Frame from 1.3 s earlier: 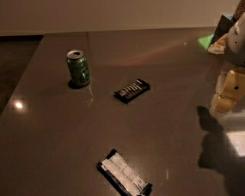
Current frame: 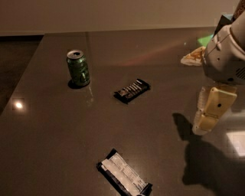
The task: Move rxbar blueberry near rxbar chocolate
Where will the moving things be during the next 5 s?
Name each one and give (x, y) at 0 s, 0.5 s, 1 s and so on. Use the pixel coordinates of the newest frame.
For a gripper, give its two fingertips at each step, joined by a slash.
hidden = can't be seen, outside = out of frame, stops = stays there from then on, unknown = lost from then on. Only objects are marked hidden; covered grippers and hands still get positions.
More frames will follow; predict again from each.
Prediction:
dark blue snack bar with white label: (124, 175) (124, 175) (124, 175) (124, 175) (124, 175) (124, 175) (124, 175) (124, 175) (124, 175) (122, 168) (123, 162)
robot gripper: (198, 133)/(181, 61) (183, 149)/(164, 72) (167, 163)/(152, 83) (154, 181)/(142, 96) (147, 194)/(136, 107) (143, 194)/(132, 114) (139, 194)/(128, 122) (136, 194)/(126, 133) (132, 194)/(127, 147) (130, 193)/(130, 157) (132, 184)/(133, 157)

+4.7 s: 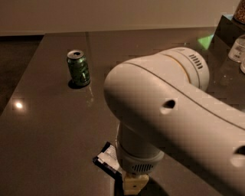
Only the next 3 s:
dark blue snack bar with white label: (121, 166) (125, 160) (131, 130) (139, 109) (146, 96) (148, 94) (150, 92)
robot gripper: (130, 193)/(131, 161) (133, 180)/(135, 156) (137, 145)/(141, 126) (143, 123)/(147, 106) (149, 109)/(152, 94) (150, 106)/(154, 92) (152, 104)/(156, 90)

